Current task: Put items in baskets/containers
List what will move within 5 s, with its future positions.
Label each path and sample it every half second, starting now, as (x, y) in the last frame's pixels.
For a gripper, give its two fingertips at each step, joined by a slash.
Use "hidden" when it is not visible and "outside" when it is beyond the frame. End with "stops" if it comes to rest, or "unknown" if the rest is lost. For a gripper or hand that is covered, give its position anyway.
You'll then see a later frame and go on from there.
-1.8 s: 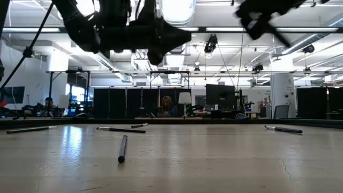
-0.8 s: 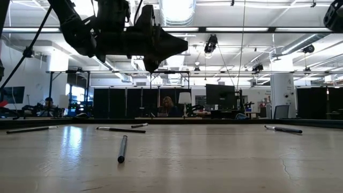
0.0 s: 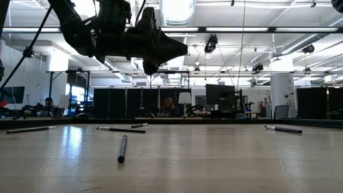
black makeup brush with silver ferrule: (121, 130) (121, 130) (121, 130) (121, 130) (121, 130) (121, 130) (122, 128) (127, 118) (132, 108) (148, 96) (160, 87)
robot's left gripper: (184, 52)/(185, 48) (184, 52)/(185, 49) (171, 63)/(171, 63) (161, 74)/(161, 74) (160, 78)/(160, 78) (132, 107)/(131, 106) (97, 119)/(94, 119) (95, 126)/(92, 127) (94, 128)/(94, 128) (121, 95)/(121, 95) (132, 91)/(132, 91)
robot's right gripper: outside outside (329, 19)/(327, 21) (267, 99)/(267, 99) (237, 102)/(242, 104) (225, 102)/(229, 104) (219, 98)/(222, 99) (217, 96)/(220, 98) (217, 96)/(220, 97) (184, 76)/(187, 82) (166, 92)/(170, 97)

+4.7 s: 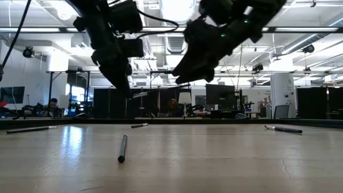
black makeup brush with silver ferrule: (158, 91) (160, 86) (160, 86) (191, 113) (214, 130) (214, 128) (203, 128) (195, 129) (192, 129) stops
robot's left gripper: (126, 95)/(126, 95) (132, 91)/(132, 91) (132, 90)/(132, 90) (143, 82)/(145, 79) (138, 72)/(138, 68) (140, 72)/(140, 70) (139, 74)/(139, 72) stops
robot's right gripper: (173, 76)/(176, 83) (167, 100)/(170, 103) (174, 97)/(174, 97) (186, 81)/(186, 81) (217, 102)/(213, 101) (227, 127)/(214, 124) (214, 131)/(203, 128) (212, 118)/(201, 115) (214, 132)/(201, 129) (189, 127)/(179, 123) (197, 134)/(186, 130)

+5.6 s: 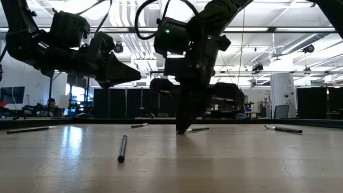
black makeup brush with silver ferrule: (193, 130) (184, 94) (174, 58) (166, 29) (164, 30) (162, 31) (165, 34) (166, 35) (230, 13) hidden hidden
robot's left gripper: (139, 77)/(139, 75) (141, 76)/(141, 74) (147, 57)/(147, 53) (165, 33)/(165, 29) (173, 33)/(173, 32) (168, 40)/(168, 40) (170, 43)/(170, 43) (170, 45)/(170, 43) (169, 51)/(169, 45) (169, 54)/(169, 48) (169, 55)/(170, 49)
robot's right gripper: (182, 137)/(182, 137) (165, 109)/(165, 109) (158, 25)/(158, 25) outside outside (172, 8)/(174, 14) (161, 10)/(163, 19) (160, 11)/(161, 11) outside outside outside

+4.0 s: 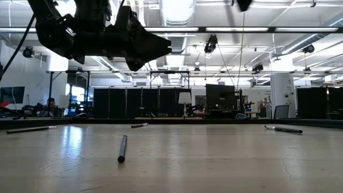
black makeup brush with silver ferrule: (140, 125) (140, 125) (140, 125) (140, 125) (140, 125) (140, 125) (140, 125) (140, 125) (140, 125) (141, 121) (151, 103)
robot's left gripper: (169, 51)/(169, 45) (169, 54)/(169, 48) (169, 55)/(170, 49) (169, 56)/(170, 49) (169, 56)/(169, 50) (158, 82)/(159, 81) (144, 102)/(144, 102) (141, 110)/(145, 108) (141, 122)/(146, 121) (144, 123)/(144, 123) (159, 98)/(159, 98)
robot's right gripper: outside outside outside outside outside outside (277, 34)/(277, 34) (229, 68)/(229, 68) (217, 74)/(217, 74) (216, 73)/(216, 73) (219, 79)/(219, 79)

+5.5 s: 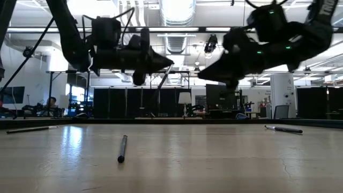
black makeup brush with silver ferrule: (162, 81) (169, 63) (171, 58) (191, 51) (208, 45) hidden hidden hidden hidden hidden hidden
robot's left gripper: (171, 64)/(171, 64) (175, 43)/(175, 43) (176, 37)/(176, 37) (176, 40)/(176, 39) (170, 38)/(170, 34) (171, 43)/(171, 39) (170, 44)/(171, 41) (170, 48)/(171, 45) stops
robot's right gripper: (198, 77)/(198, 77) (179, 48)/(180, 54) (169, 47)/(171, 51) (172, 48)/(172, 49) (212, 28)/(212, 28) outside outside outside outside outside outside

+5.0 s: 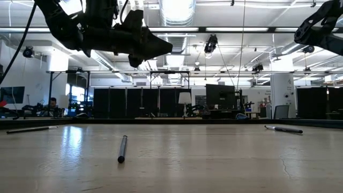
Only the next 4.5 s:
robot's left gripper: (169, 50)/(170, 47) (169, 50)/(170, 47) (169, 50)/(170, 47) (170, 49)/(170, 46) (170, 50)/(170, 47) (168, 55)/(169, 53) (163, 70)/(163, 70) (155, 78)/(155, 78) (155, 78)/(155, 78) (154, 83)/(154, 83)
robot's right gripper: outside outside outside outside outside outside (263, 35)/(263, 35) (216, 65)/(216, 65) (255, 98)/(255, 98) (263, 116)/(270, 116)

